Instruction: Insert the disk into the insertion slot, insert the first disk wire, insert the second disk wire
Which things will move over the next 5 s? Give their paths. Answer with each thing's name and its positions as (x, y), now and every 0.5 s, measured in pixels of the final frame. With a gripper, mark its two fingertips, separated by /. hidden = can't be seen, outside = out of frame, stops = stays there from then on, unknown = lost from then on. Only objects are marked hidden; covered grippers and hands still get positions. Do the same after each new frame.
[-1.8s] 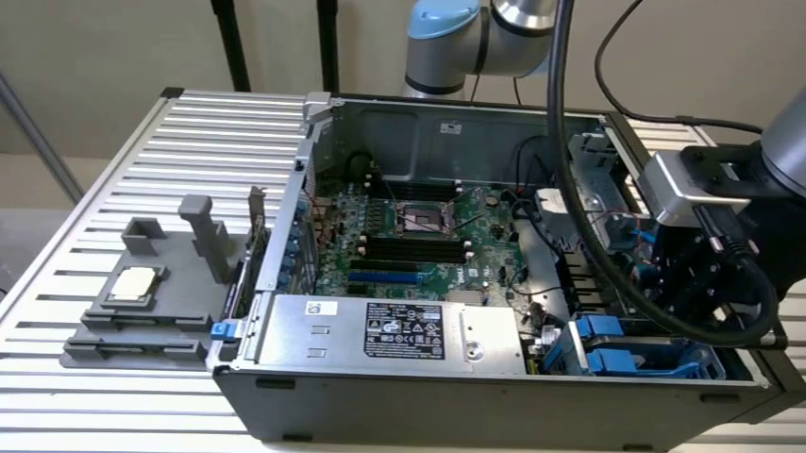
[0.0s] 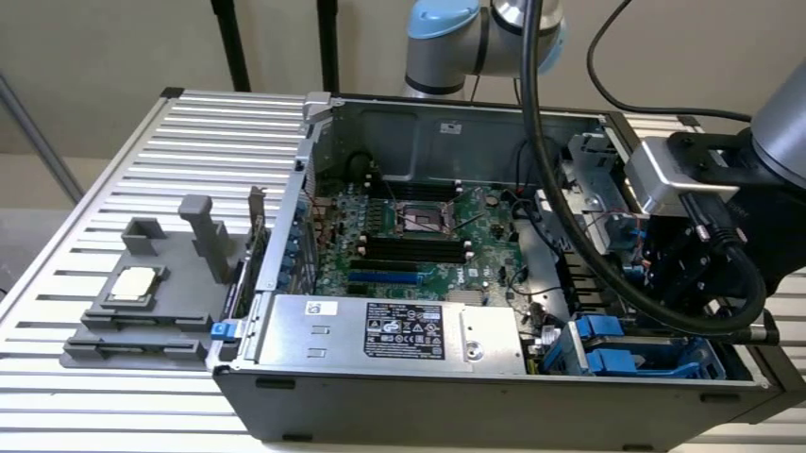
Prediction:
black robot gripper: (641, 316)/(637, 302) (641, 316)/(637, 302) (648, 312)/(643, 298) (651, 307)/(646, 293) (649, 300)/(644, 286) (651, 291)/(645, 277) (649, 291)/(644, 277) (651, 293)/(646, 279) stops

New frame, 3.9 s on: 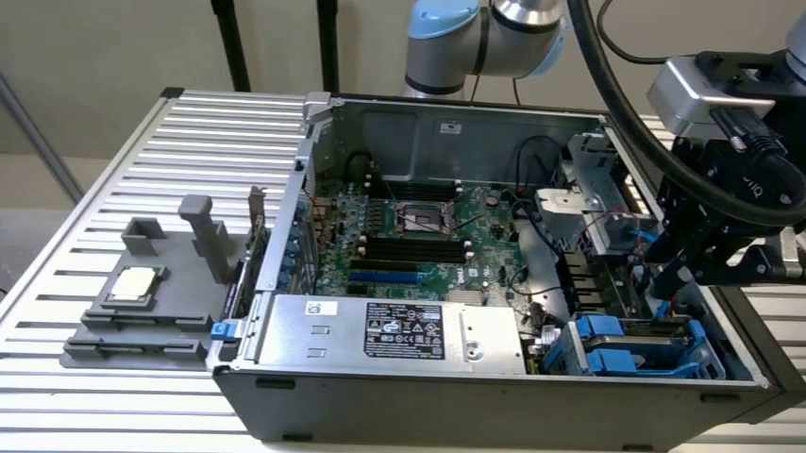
black robot gripper: (654, 294)/(649, 281) (652, 296)/(647, 282) (651, 297)/(646, 284) (650, 299)/(645, 285) (649, 300)/(644, 287) (646, 304)/(641, 290) (642, 307)/(638, 293) (639, 311)/(635, 297) (635, 314)/(631, 301) (632, 317)/(628, 303) (630, 320)/(626, 306)

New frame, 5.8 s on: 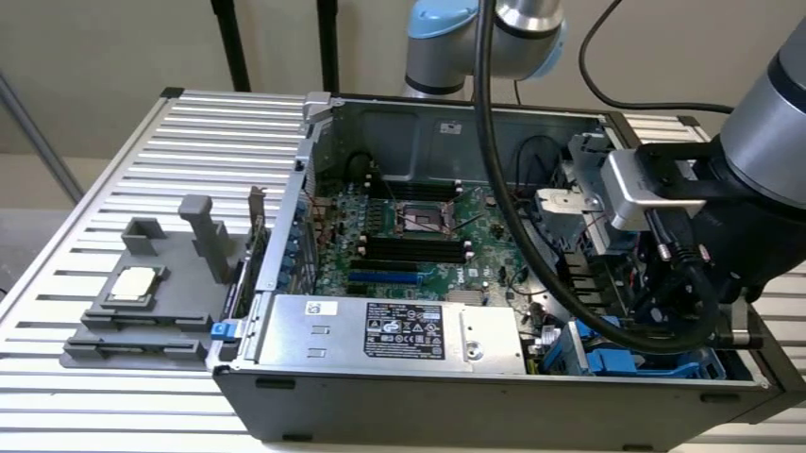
black robot gripper: (626, 321)/(622, 307) (626, 320)/(623, 306) (627, 319)/(623, 305) (627, 318)/(623, 305) (632, 315)/(628, 301) (639, 310)/(635, 296) (641, 308)/(637, 294) (641, 308)/(637, 294) (646, 306)/(642, 292) (650, 305)/(646, 291) (653, 306)/(648, 292)

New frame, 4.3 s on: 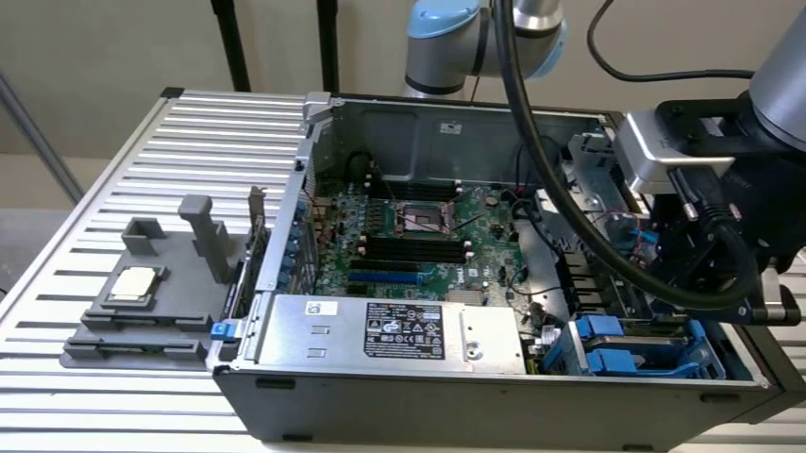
black robot gripper: (649, 305)/(645, 291) (652, 305)/(647, 291) (653, 305)/(648, 291) (651, 304)/(646, 290) (649, 302)/(645, 288) (651, 302)/(647, 288) (650, 301)/(646, 287) (645, 304)/(642, 290) (640, 308)/(636, 294) (636, 313)/(632, 299) (631, 317)/(627, 303)

